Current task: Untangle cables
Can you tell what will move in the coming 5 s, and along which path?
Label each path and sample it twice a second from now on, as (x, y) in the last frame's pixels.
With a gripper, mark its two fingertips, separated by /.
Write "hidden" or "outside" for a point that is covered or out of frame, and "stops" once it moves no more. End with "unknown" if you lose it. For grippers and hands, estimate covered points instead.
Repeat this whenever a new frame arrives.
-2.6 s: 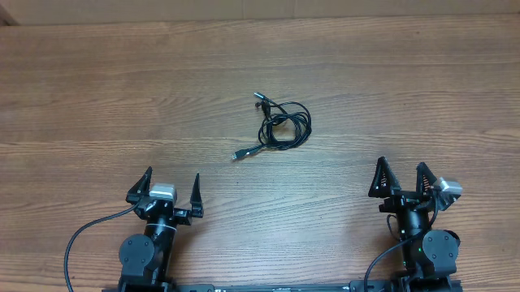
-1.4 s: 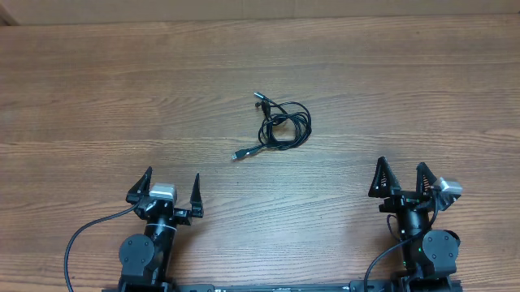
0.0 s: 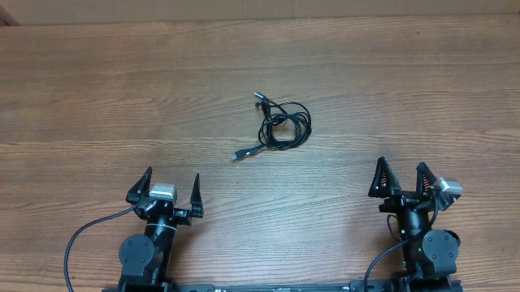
robot's left gripper: (151, 169)/(195, 174) (151, 169)/(195, 174) (151, 169)/(195, 174) (151, 169)/(195, 174) (151, 169)/(195, 174) (151, 169)/(195, 174) (151, 169)/(195, 174) (151, 169)/(195, 174) (151, 169)/(195, 174) (151, 169)/(195, 174) (141, 164)/(187, 166)

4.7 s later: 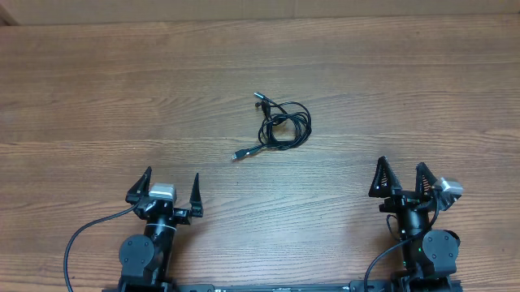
robot's left gripper: (151, 169)/(194, 173) (138, 162)/(185, 164) (129, 162)/(180, 166) (130, 154)/(183, 162) (173, 124)/(216, 139) (203, 126)/(237, 138) (225, 139)/(227, 139) (237, 154)/(238, 154) (251, 154)/(251, 154) (254, 144)/(256, 144) (253, 136)/(255, 136)
robot's right gripper: (384, 159)/(419, 165) (373, 161)/(411, 156) (368, 164)/(408, 153) (371, 165)/(413, 152) (370, 142)/(413, 131) (329, 113)/(360, 99) (318, 113)/(344, 111) (319, 126)/(343, 140) (325, 132)/(351, 150) (327, 131)/(355, 149) (324, 139)/(350, 159)

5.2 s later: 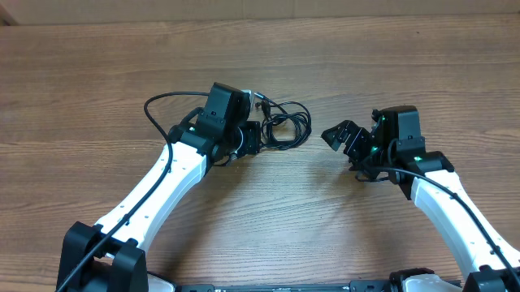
tangled black cables: (281, 128) (281, 128) (279, 125) (277, 126) (275, 130) (272, 144) (270, 156) (272, 155) (275, 153) stops
robot's left gripper: (254, 136)/(254, 136) (264, 129)/(270, 129) (262, 132)/(277, 133) (257, 132)/(263, 133) (251, 136)/(259, 139) (251, 149)/(255, 151) (244, 140)/(259, 149) (247, 132)/(266, 145) (253, 133)/(269, 143) (256, 134)/(270, 143) (258, 135)/(270, 143)
robot's right gripper: (325, 136)/(350, 157) (325, 135)/(349, 156) (324, 136)/(347, 158) (324, 136)/(346, 159) (324, 137)/(347, 160) (326, 137)/(349, 160) (319, 149)/(330, 160) (285, 162)/(301, 168) (284, 164)/(300, 169) (284, 168)/(290, 170) (285, 162)/(288, 163)

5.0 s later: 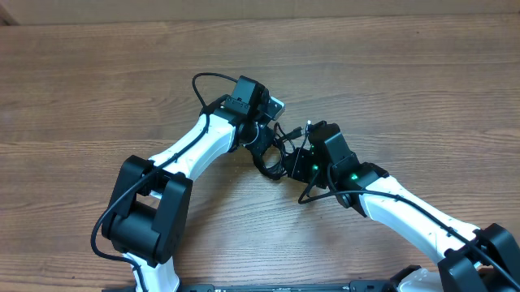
robot's left gripper: (258, 135)/(270, 143) (262, 137)/(267, 141) (258, 136)/(260, 138) (256, 139)/(257, 139) (256, 139)/(256, 139) (253, 138)/(253, 138) (243, 136)/(244, 136) (243, 136)/(243, 136) (243, 136)/(243, 136) (237, 133)/(237, 133) (245, 136)/(248, 137)
robot's right gripper: (285, 162)/(288, 163) (283, 168)/(288, 170) (282, 167)/(290, 170) (280, 166)/(293, 171) (282, 167)/(291, 170) (285, 167)/(285, 167) (277, 166)/(277, 166) (276, 168)/(279, 169) (270, 166)/(285, 171) (270, 160)/(283, 163) (276, 166)/(276, 166)

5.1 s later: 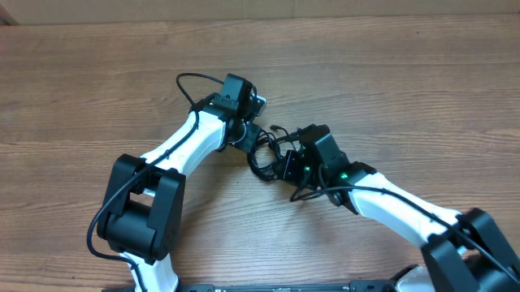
robot's left gripper: (246, 137)/(248, 138) (246, 140)/(251, 142) (243, 135)/(259, 139) (221, 128)/(257, 124) (215, 131)/(251, 123) (214, 133)/(250, 126) (217, 141)/(252, 132) (233, 130)/(265, 121) (261, 121)/(275, 119) (259, 116)/(277, 116) (259, 108)/(278, 107)
robot's right gripper: (276, 168)/(276, 168) (283, 169)/(284, 169) (286, 167)/(286, 167) (291, 167)/(291, 167) (294, 169)/(294, 169) (293, 168)/(293, 168) (291, 168)/(292, 169) stops

